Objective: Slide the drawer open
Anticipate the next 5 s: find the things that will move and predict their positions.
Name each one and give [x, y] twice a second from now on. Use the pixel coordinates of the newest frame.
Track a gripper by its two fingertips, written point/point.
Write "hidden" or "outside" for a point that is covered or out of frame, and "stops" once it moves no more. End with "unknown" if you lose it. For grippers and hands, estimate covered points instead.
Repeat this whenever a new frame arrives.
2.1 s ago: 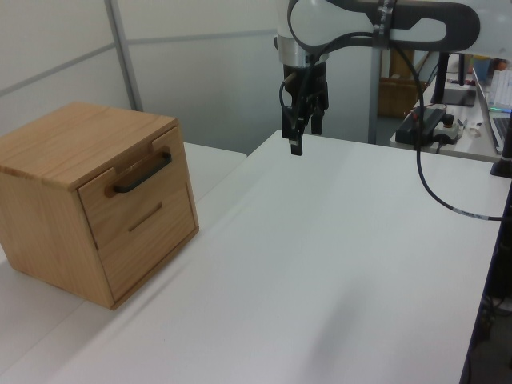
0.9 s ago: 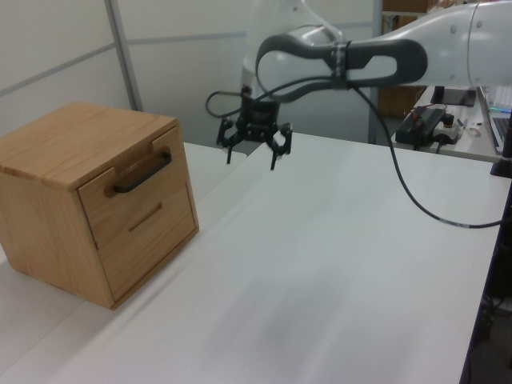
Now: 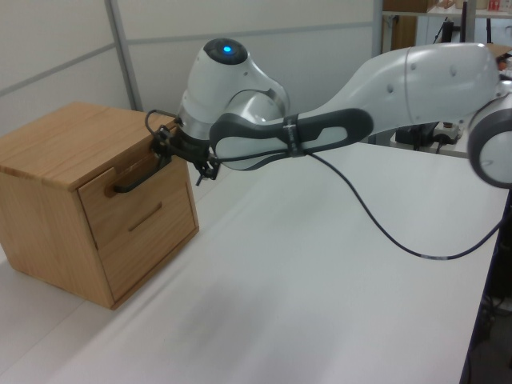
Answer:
wooden drawer with black handle: [102, 178] [102, 178] [104, 178] [110, 180] [121, 183] [142, 188] [163, 194] [172, 197] [181, 199] [185, 200] [187, 201]
gripper: [198, 181]/[162, 164] [180, 187]/[147, 170] [170, 187]/[145, 174] [167, 185]/[161, 182] [176, 184]/[174, 183] [204, 187]/[202, 186] [231, 193]/[229, 192] [241, 195]/[238, 194] [250, 197]/[248, 196] [256, 198]/[254, 197] [267, 204]/[259, 201]

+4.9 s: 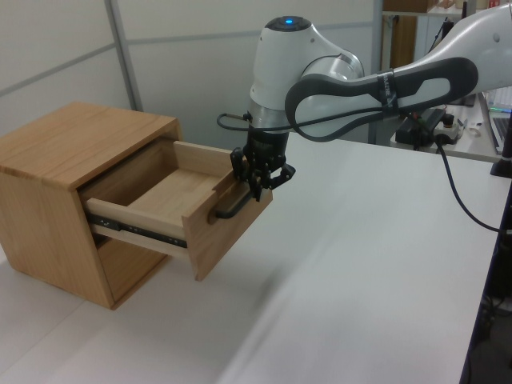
gripper: [260, 199]/[257, 198] [285, 206]/[257, 200] [286, 186]/[245, 175] [293, 185]/[249, 181] [309, 161]/[267, 173] [323, 157]/[294, 179] [337, 145]/[312, 167] [341, 143]/[316, 165] stops

